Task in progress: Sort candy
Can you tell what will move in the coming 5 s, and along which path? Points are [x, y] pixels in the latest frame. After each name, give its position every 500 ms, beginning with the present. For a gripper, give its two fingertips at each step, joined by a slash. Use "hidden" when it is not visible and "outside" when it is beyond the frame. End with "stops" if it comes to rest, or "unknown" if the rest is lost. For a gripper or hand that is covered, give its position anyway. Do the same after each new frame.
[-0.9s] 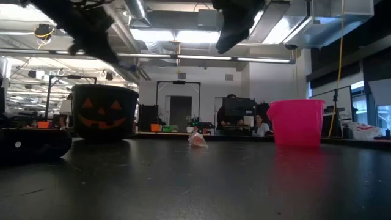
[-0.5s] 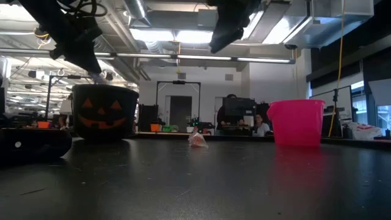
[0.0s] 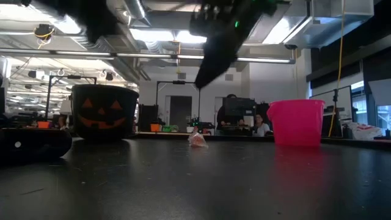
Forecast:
pink wrapped candy: [197, 140] [196, 140] [196, 139] [202, 122] [226, 55] [278, 28] [302, 50] hidden hidden hidden hidden
left gripper: [92, 43]/[117, 33] [101, 31]/[113, 27] [104, 25]/[109, 24] [104, 22]/[109, 21] [104, 19]/[108, 18] [103, 17]/[108, 16] [103, 16]/[108, 14] [101, 9]/[106, 8] outside [67, 9]/[70, 7] [66, 19]/[70, 18]
right gripper: [199, 89]/[195, 83] [195, 125]/[193, 120] [195, 145]/[194, 141] [204, 122]/[202, 120] [229, 52]/[227, 49] [282, 24]/[280, 22] [304, 42]/[302, 38] [293, 22]/[289, 14] outside [360, 21]/[357, 18] [356, 35]/[353, 32]

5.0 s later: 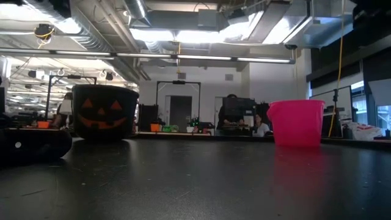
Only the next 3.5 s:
left gripper: [66, 19]/[70, 18] [68, 37]/[73, 35] [68, 35]/[72, 33] stops
right gripper: [356, 35]/[353, 32] [353, 38]/[349, 35] [350, 36]/[347, 33] [347, 34]/[344, 31] stops

